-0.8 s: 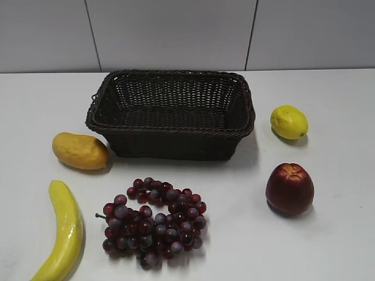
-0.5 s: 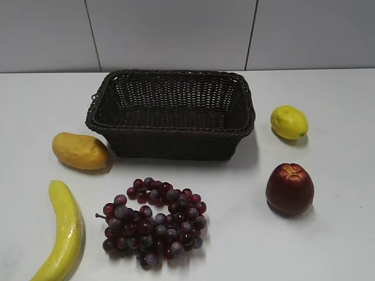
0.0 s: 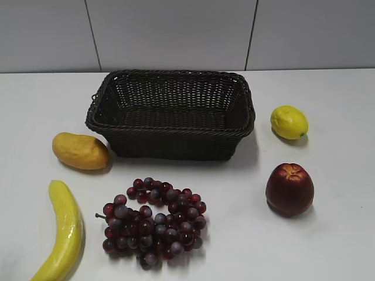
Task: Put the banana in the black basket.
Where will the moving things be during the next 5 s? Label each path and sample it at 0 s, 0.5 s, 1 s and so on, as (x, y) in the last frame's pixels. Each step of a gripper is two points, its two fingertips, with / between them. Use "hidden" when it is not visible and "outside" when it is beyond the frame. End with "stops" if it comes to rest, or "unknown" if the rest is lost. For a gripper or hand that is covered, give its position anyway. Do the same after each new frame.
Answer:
yellow banana: (63, 235) (63, 235) (63, 235) (63, 235) (60, 232) (59, 197) (108, 114) (157, 52) (185, 84) (182, 115) (182, 115)
robot's left gripper: outside outside (1, 192)/(42, 191) (53, 232)/(92, 234) (61, 248)/(96, 250) (46, 215)/(74, 219) (63, 113)/(83, 132) (140, 52)/(145, 77) (162, 67)/(164, 90) (144, 29)/(152, 66) (31, 65)/(57, 89)

